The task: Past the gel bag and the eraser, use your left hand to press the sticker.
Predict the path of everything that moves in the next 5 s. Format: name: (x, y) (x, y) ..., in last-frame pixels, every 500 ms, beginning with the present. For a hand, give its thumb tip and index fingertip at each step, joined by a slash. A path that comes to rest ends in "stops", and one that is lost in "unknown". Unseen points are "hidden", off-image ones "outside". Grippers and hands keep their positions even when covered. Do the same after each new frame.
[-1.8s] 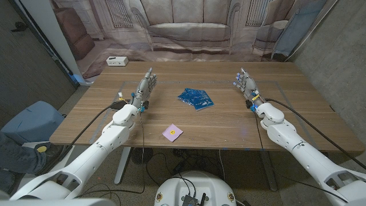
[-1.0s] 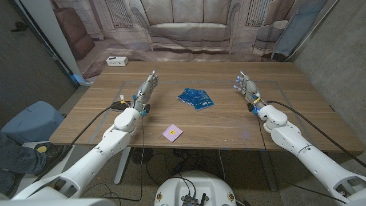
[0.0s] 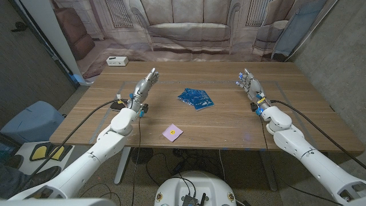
left robot hand: (154, 69)/(158, 73) (151, 70)/(157, 74) (146, 73)/(153, 75) (144, 76)/(150, 77) (142, 79)/(148, 80) (143, 83)/(149, 83) (147, 89)/(151, 87) (150, 94)/(153, 91) (152, 100)/(155, 95) (153, 106)/(155, 99) (158, 113)/(158, 102)
right robot hand: (245, 69)/(240, 74) (244, 70)/(239, 75) (242, 71)/(237, 76) (243, 72)/(238, 77) (243, 74)/(239, 78) (244, 74)/(240, 78) (244, 73)/(240, 78) (242, 74)/(239, 78) (241, 74)/(237, 79) (239, 75)/(235, 80) (236, 76)/(233, 80)

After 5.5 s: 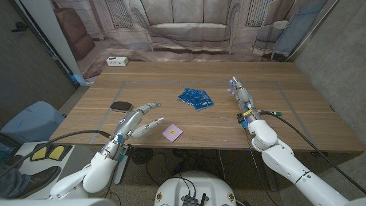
left robot hand: (164, 119)/(160, 105) (168, 123)/(162, 107) (170, 126)/(163, 111) (173, 130)/(164, 114) (176, 132)/(166, 117) (177, 134)/(168, 119) (179, 136)/(170, 122) (180, 138)/(170, 125) (180, 140)/(170, 127) (180, 141)/(170, 128) (181, 142)/(171, 130)

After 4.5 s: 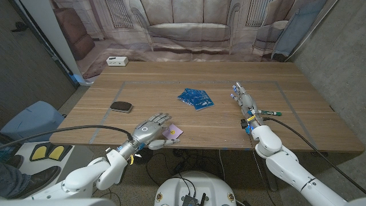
robot's left hand: (174, 133) (176, 135) (177, 136) (175, 137) (175, 140) (175, 142) (175, 143) (173, 140) (172, 136) (172, 132) (173, 131)

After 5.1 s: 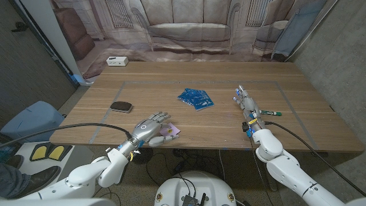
left robot hand: (178, 136)/(171, 127) (177, 134)/(172, 120) (177, 131)/(173, 112) (177, 123)/(171, 106) (175, 116)/(168, 100) (173, 110)/(165, 96) (169, 102)/(162, 91) (166, 94)/(159, 85) (163, 87)/(157, 81) (161, 82)/(156, 79) (158, 79)/(154, 81)
right robot hand: (240, 86)/(236, 90) (241, 86)/(237, 90) (242, 85)/(238, 89) (242, 84)/(238, 88) (243, 84)/(238, 88) (243, 84)/(238, 88) (243, 83)/(238, 87) (243, 82)/(238, 85) (244, 80)/(239, 84) (246, 79)/(240, 83) (246, 77)/(241, 81)

